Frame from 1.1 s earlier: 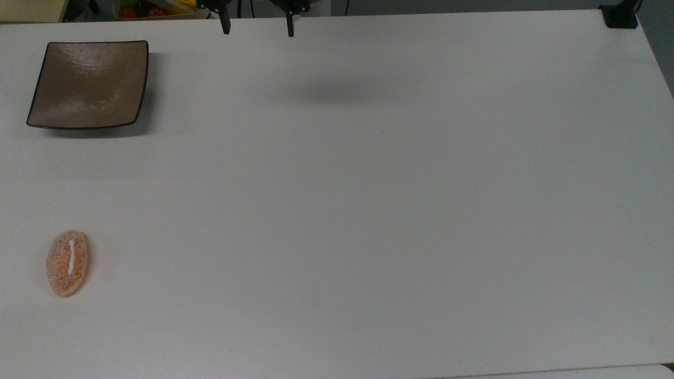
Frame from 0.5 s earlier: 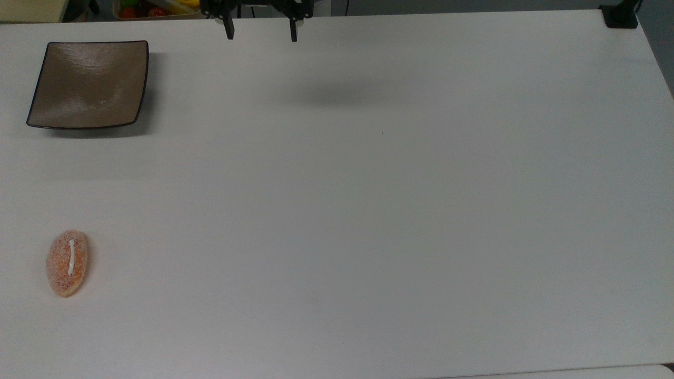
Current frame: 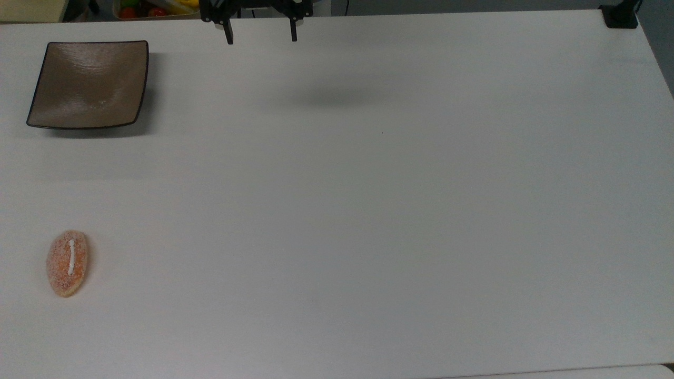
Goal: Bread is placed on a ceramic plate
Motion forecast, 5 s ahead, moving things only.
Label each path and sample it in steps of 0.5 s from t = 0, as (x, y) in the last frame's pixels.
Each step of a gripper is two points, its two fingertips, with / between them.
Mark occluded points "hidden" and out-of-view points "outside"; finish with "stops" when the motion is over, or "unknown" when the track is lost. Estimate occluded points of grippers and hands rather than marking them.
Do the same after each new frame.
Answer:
oval bread roll: (67, 263) (67, 263) (67, 263) (67, 263) (67, 263) (67, 263) (67, 263) (70, 265) (67, 268) (52, 245) (79, 169)
gripper: (232, 33)/(290, 29) (210, 41)/(268, 32) (148, 77)/(210, 75) (71, 136)/(134, 142) (37, 200)/(97, 211) (33, 238)/(88, 251) (38, 248)/(89, 261) (52, 256)/(94, 267) (67, 264)/(85, 269) (52, 247)/(64, 250) (83, 155)/(95, 157)

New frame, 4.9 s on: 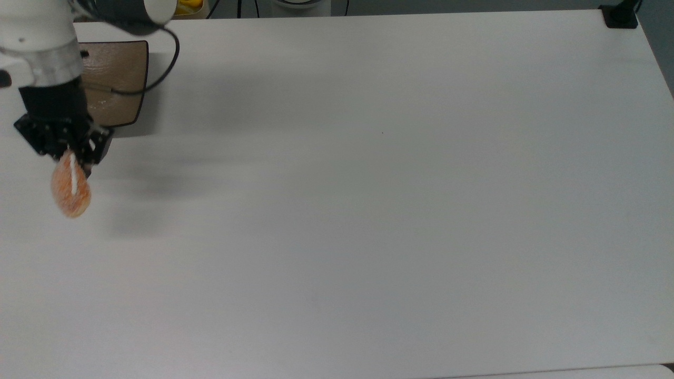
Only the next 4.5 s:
oval bread roll: (71, 184) (117, 96) (99, 84) (91, 80) (91, 81) (100, 85) stops
gripper: (73, 174)/(86, 176) (116, 87)/(128, 87) (99, 75)/(109, 75) (91, 79)/(100, 79) (79, 74)/(108, 75) (68, 67)/(113, 69) (89, 31)/(140, 34) (195, 31)/(250, 34) (268, 27)/(326, 27) (270, 31)/(327, 25)

